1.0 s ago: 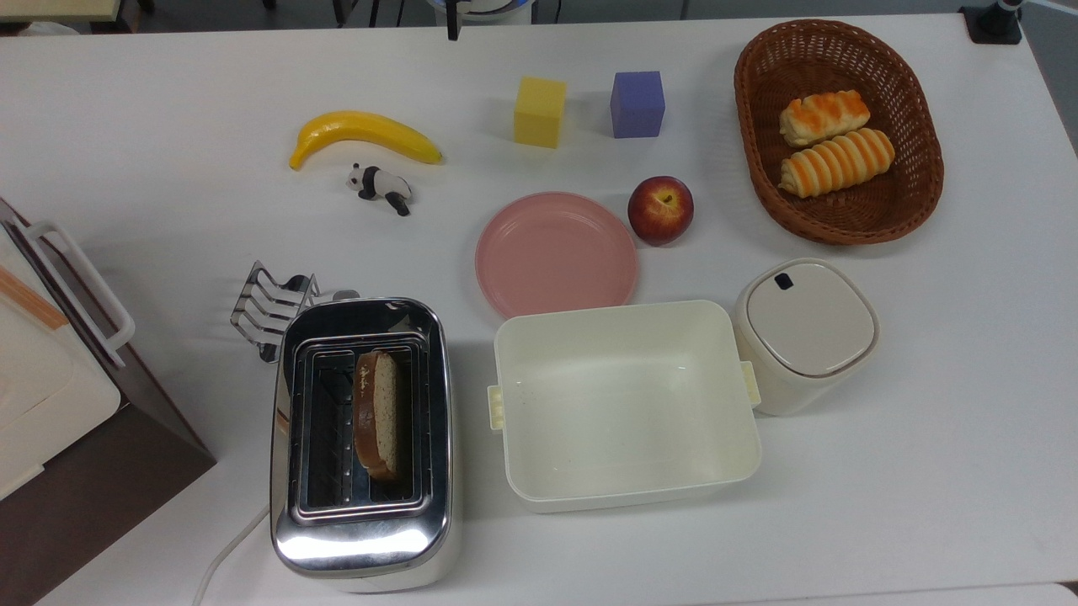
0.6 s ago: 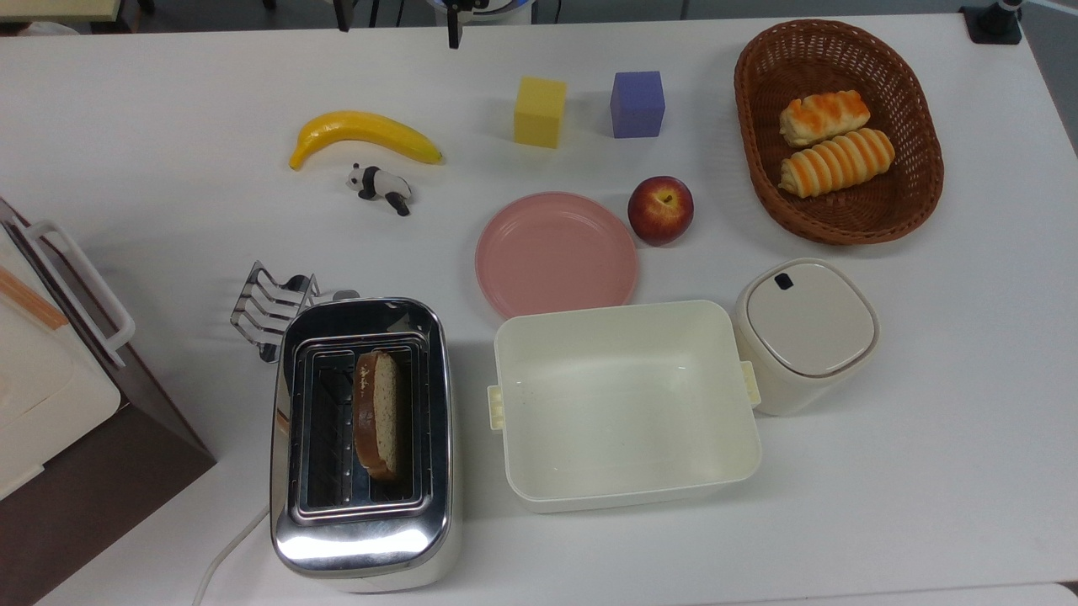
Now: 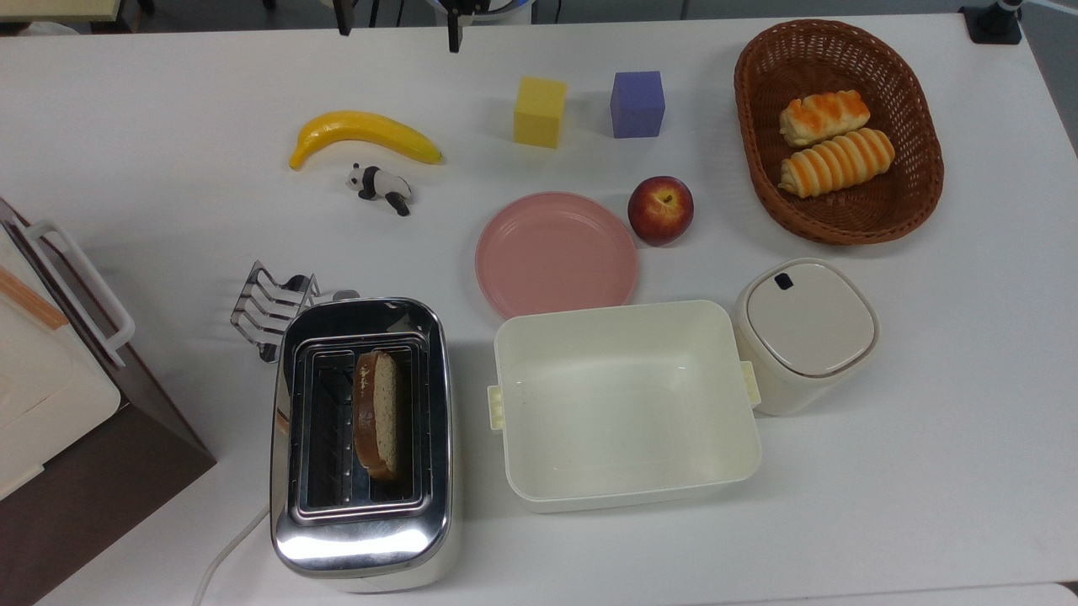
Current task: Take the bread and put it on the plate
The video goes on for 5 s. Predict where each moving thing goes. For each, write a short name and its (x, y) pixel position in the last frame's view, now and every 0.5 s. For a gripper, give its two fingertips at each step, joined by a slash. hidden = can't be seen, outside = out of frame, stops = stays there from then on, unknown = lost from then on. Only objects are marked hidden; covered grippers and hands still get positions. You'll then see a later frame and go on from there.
slice of bread: (379, 416) (379, 416) (379, 416) (379, 416) (379, 416) (378, 416) (374, 416) (373, 414) (378, 391) (392, 319) (453, 184)
gripper: (351, 32)/(450, 47) (339, 172)/(443, 182) (318, 267)/(418, 276) (309, 302)/(410, 311) (305, 351)/(406, 359) (316, 366)/(393, 372) (354, 376)/(368, 377) (354, 375)/(364, 376) (354, 333)/(365, 334) (346, 245)/(359, 246) (420, 97)/(431, 97)

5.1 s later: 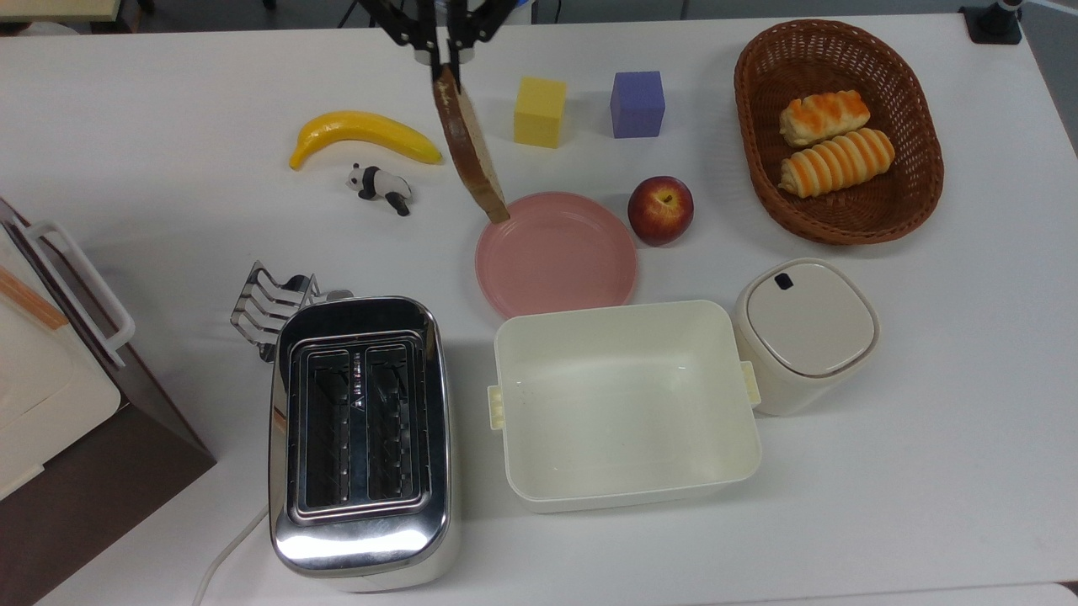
slice of bread: (470, 146) (497, 181) (499, 212) (505, 219) (540, 216) (573, 206) (583, 202) (578, 204) (565, 209) (544, 264) (544, 264)
gripper: (439, 91)/(450, 91) (475, 148)/(484, 147) (479, 183)/(487, 182) (489, 187)/(497, 185) (520, 185)/(528, 183) (558, 174)/(565, 171) (569, 172)/(576, 169) (565, 173)/(572, 170) (549, 179)/(588, 163) (531, 180)/(605, 151) (465, 163)/(555, 149)

